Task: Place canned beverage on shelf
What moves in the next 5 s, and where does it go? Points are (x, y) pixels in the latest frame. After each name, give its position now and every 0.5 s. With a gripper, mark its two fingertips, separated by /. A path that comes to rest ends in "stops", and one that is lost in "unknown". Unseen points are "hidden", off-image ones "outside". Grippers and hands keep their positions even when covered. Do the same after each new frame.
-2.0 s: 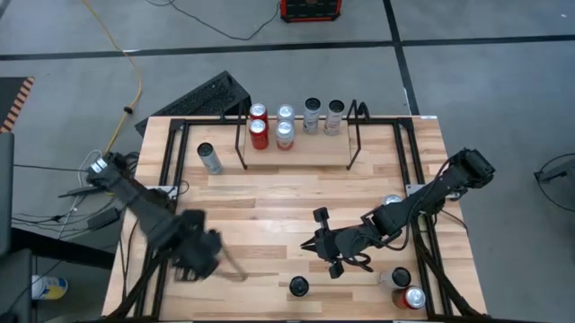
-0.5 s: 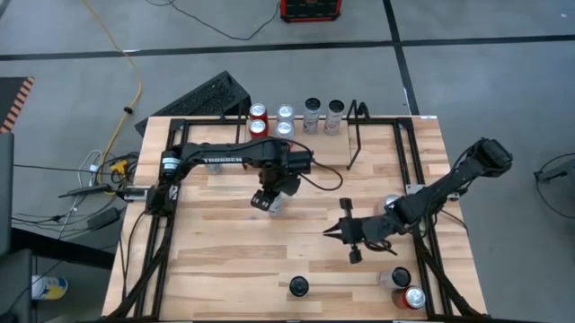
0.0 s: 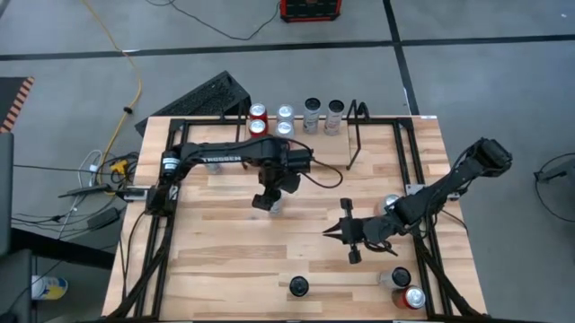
robot's left gripper: (276, 182)/(268, 203) (257, 161)/(255, 186) (231, 175)/(232, 200) (238, 197)/(236, 219) stops
robot's right gripper: (323, 235)/(323, 233) (321, 233)/(321, 230) (313, 222)/(313, 220) (290, 206)/(291, 204) (276, 198)/(278, 187) (277, 207)/(277, 188) (274, 206)/(272, 187) (269, 204)/(268, 184) (274, 197)/(272, 178) (272, 202)/(270, 183) (273, 198)/(274, 182)

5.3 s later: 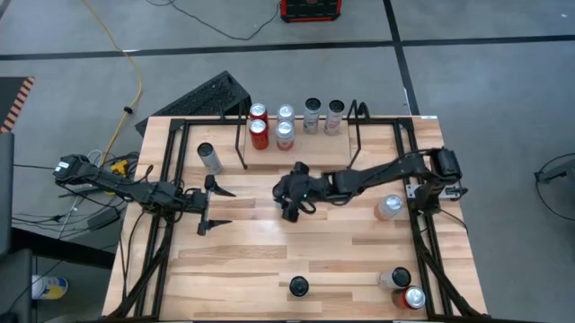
silver can with black lid: (280, 196) (289, 192) (298, 186) (298, 185) (297, 185) (298, 187) (298, 186) (297, 186) (297, 186) (298, 180) (298, 174)
robot's right gripper: (275, 198)/(280, 182) (282, 187)/(295, 177) (291, 181)/(305, 172) (290, 181)/(305, 170) (291, 185)/(302, 168) (292, 188)/(294, 168) (298, 188)/(296, 169) (299, 188)/(297, 169) (296, 187)/(295, 168) (295, 190)/(294, 172) (296, 189)/(295, 172)

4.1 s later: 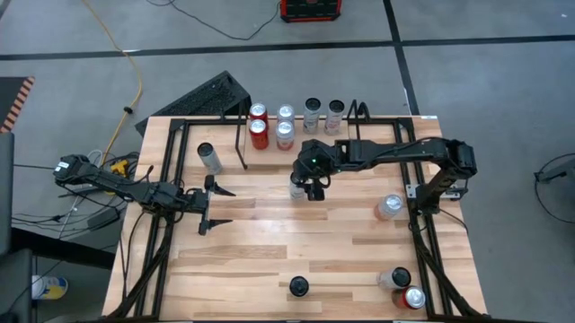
silver can with black lid: (297, 186) (298, 179) (299, 173) (299, 166) (304, 157) (309, 147) (308, 143) stops
robot's right gripper: (296, 187)/(295, 168) (295, 190)/(293, 172) (296, 188)/(295, 172) (297, 165)/(299, 149) (305, 142)/(309, 127) (305, 143)/(309, 129) (304, 141)/(307, 127) stops

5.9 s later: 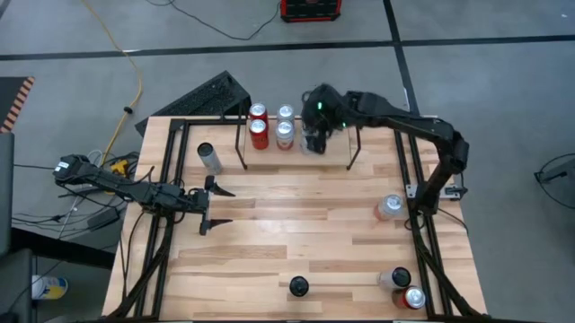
robot's right gripper: (303, 139)/(308, 120) (305, 167)/(309, 157) (305, 158)/(305, 157) (306, 145)/(306, 145) (307, 141)/(307, 141) (306, 173)/(306, 172) (322, 249)/(322, 249) (320, 275)/(320, 275) (297, 291)/(297, 290) (294, 301)/(289, 282) (298, 303)/(290, 276)

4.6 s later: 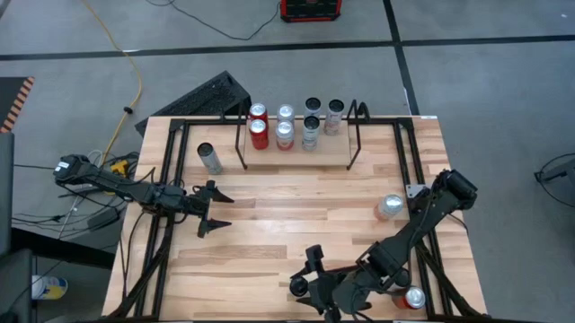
silver can with pink label: (394, 278) (394, 278) (394, 278) (394, 278) (394, 278) (394, 279) (394, 280) (390, 282) (379, 292) (367, 301) (360, 306)
robot's right gripper: (296, 301)/(291, 278) (299, 300)/(291, 274) (300, 298)/(294, 273) (311, 292)/(305, 266) (371, 265)/(380, 245) (396, 277)/(411, 260) (394, 283)/(408, 265) (396, 284)/(410, 265) (396, 283)/(410, 264) (394, 280)/(407, 261) (386, 289)/(397, 269)

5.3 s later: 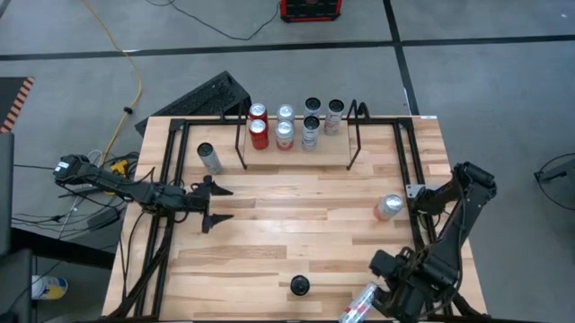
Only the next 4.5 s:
silver can with pink label: (358, 305) (357, 308) hidden hidden hidden (363, 303) hidden hidden (335, 216) (329, 193)
robot's left gripper: (234, 194)/(234, 216) (234, 194)/(234, 216) (235, 199)/(232, 222) (236, 204)/(230, 227) (235, 207)/(229, 230) (235, 207)/(229, 230) (235, 207)/(229, 230) (235, 207)/(229, 230) (235, 207)/(229, 230) (235, 197)/(234, 218)
robot's right gripper: (377, 293)/(389, 274) (350, 288)/(372, 287) (345, 321)/(369, 320) outside outside (357, 318)/(358, 317) (344, 294)/(344, 293) (333, 236)/(334, 236) (321, 181)/(322, 179) (335, 173)/(335, 171)

